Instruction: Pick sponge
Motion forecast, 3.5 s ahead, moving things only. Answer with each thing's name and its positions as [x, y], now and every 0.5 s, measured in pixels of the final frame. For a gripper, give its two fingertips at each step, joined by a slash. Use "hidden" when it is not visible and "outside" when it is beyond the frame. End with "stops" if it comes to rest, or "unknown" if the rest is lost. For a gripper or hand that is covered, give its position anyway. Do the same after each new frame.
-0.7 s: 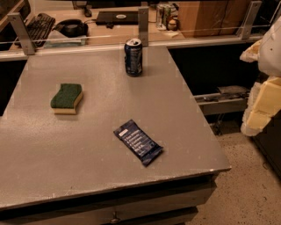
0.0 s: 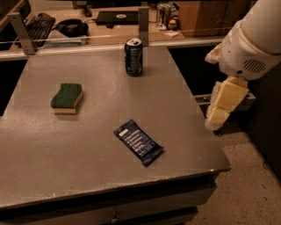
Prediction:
green and yellow sponge: [67, 98] [67, 98] [67, 98] [67, 98] [67, 98] [67, 101] [62, 96] [58, 91]
robot gripper: [211, 127]/[206, 59] [159, 124]/[159, 63] [106, 120]/[112, 66] [65, 116]/[75, 69] [53, 114]/[65, 73] [55, 114]/[63, 85] [51, 109]/[58, 84] [47, 105]/[54, 79]

